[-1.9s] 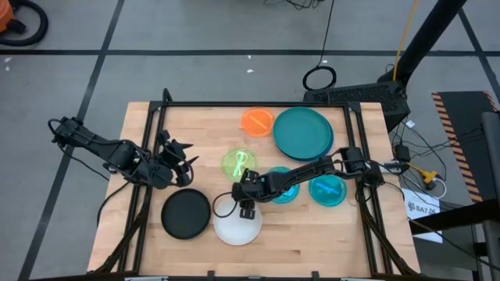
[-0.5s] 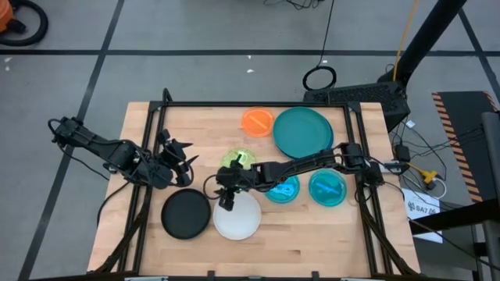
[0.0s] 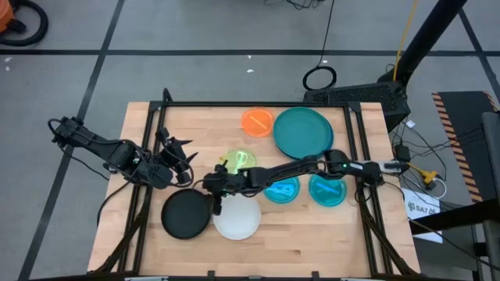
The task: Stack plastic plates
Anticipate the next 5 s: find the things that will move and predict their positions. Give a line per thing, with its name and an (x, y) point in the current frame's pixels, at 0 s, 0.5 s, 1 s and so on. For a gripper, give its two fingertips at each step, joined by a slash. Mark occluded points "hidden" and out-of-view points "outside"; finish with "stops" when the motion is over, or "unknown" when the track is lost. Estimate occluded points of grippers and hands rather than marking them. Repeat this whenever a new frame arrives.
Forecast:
black plate: (186, 214) (186, 214) (187, 213) (190, 216) (194, 220) (201, 215) (217, 199) (240, 190) (261, 165) (277, 140) (289, 130)
white plate: (237, 215) (237, 215) (238, 215) (240, 215) (246, 214) stops
robot's left gripper: (193, 141)/(198, 152) (192, 141)/(198, 152) (192, 141)/(198, 152) (192, 141)/(198, 153) (192, 141)/(198, 153) (192, 143)/(198, 154) (191, 149)/(196, 160) (191, 151)/(196, 162) (199, 138)/(206, 149) (193, 113)/(201, 121) (183, 101)/(193, 108)
robot's right gripper: (200, 195)/(202, 187) (201, 195)/(204, 188) (202, 198)/(204, 190) (200, 197)/(201, 193) (197, 195)/(197, 194) (197, 191)/(197, 191) (216, 170)/(216, 170) (241, 162)/(241, 162) (267, 140)/(267, 140) (289, 117)/(289, 117) (301, 111)/(301, 111)

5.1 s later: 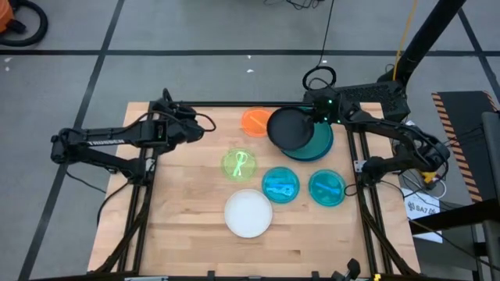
black plate: (291, 129) (298, 128) (301, 129) stops
robot's left gripper: (182, 100)/(192, 107) (181, 99)/(191, 106) (182, 100)/(191, 107) (181, 101)/(191, 108) (183, 99)/(192, 107) (185, 99)/(194, 107) (183, 101)/(192, 109) (183, 101)/(191, 109) (184, 102)/(192, 110) (186, 106)/(194, 114) (189, 113)/(196, 123)
robot's right gripper: (303, 111)/(303, 111) (311, 113)/(311, 113) (314, 114)/(316, 114) (307, 115)/(310, 113) (280, 126)/(281, 124) (265, 134)/(266, 133) (269, 139)/(269, 139) (267, 140)/(267, 140) (253, 162)/(253, 162) (247, 182)/(247, 182) (243, 189)/(243, 189)

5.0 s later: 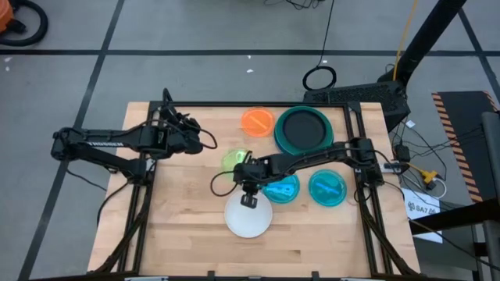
white plate: (248, 213) (248, 213) (248, 213) (248, 213) (243, 215) (247, 206) (254, 194) (267, 172) (281, 148) (295, 123) (298, 125)
robot's right gripper: (243, 189)/(243, 189) (251, 189)/(251, 187) (250, 194)/(251, 186) (248, 194)/(249, 188) (246, 192)/(246, 191) (246, 190)/(246, 190) (257, 173)/(257, 173) (274, 148)/(274, 148) (290, 122)/(290, 122) (304, 107)/(304, 107) (314, 111)/(314, 111)

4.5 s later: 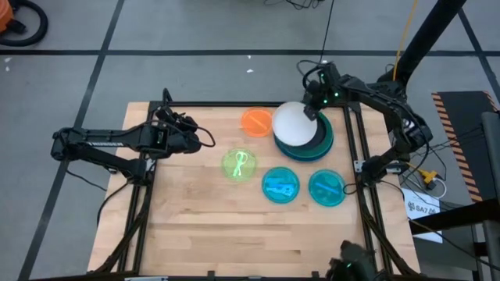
white plate: (295, 123) (298, 125) (301, 126) stops
robot's left gripper: (185, 113)/(193, 121) (185, 113)/(193, 121) (185, 113)/(193, 121) (185, 113)/(193, 121) (187, 112)/(194, 121) (187, 113)/(195, 121) (203, 131)/(209, 140) (230, 158)/(231, 168) (231, 146)/(233, 155) stops
robot's right gripper: (304, 107)/(304, 107) (314, 111)/(314, 111) (318, 113)/(318, 113) (317, 113)/(318, 112) (315, 112)/(318, 110) (305, 110)/(308, 108) (292, 126)/(294, 122) (287, 130)/(288, 126) (288, 132)/(289, 127) stops

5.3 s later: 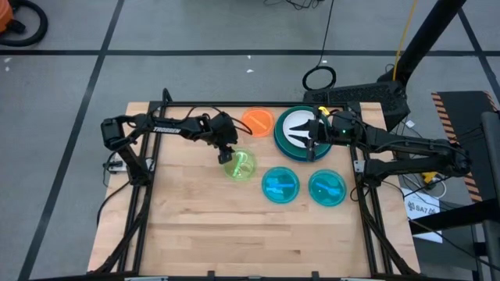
robot's right gripper: (289, 134)/(290, 129) (289, 134)/(290, 129) (289, 134)/(290, 129) (289, 134)/(290, 129) (289, 134)/(290, 129) (289, 134)/(290, 129) (289, 134)/(290, 129) (289, 134)/(290, 129) (289, 134)/(290, 129) (285, 129)/(287, 125) (270, 143)/(273, 137)

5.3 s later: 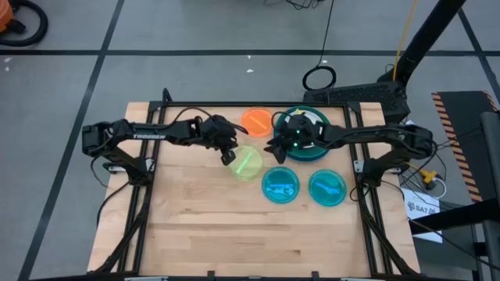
translucent lime green plate: (245, 162) (250, 159) (252, 157) (253, 156) (255, 154) (255, 153) (255, 153) (255, 152) (259, 150) (273, 139) (291, 124)
robot's left gripper: (237, 145)/(237, 145) (242, 142)/(242, 142) (245, 140)/(245, 140) (244, 139)/(244, 139) (245, 138)/(245, 138) (245, 137)/(246, 139) (244, 136)/(246, 140) (244, 135)/(245, 138) (242, 133)/(244, 137) (237, 123)/(238, 127) (235, 119)/(236, 123)
robot's right gripper: (263, 149)/(266, 143) (259, 150)/(261, 145) (259, 147)/(262, 142) (261, 144)/(262, 142) (261, 143)/(261, 142) (261, 143)/(261, 142) (261, 142)/(262, 141) (262, 141)/(262, 141) (264, 141)/(264, 140) (278, 128)/(278, 128) (297, 113)/(297, 112)

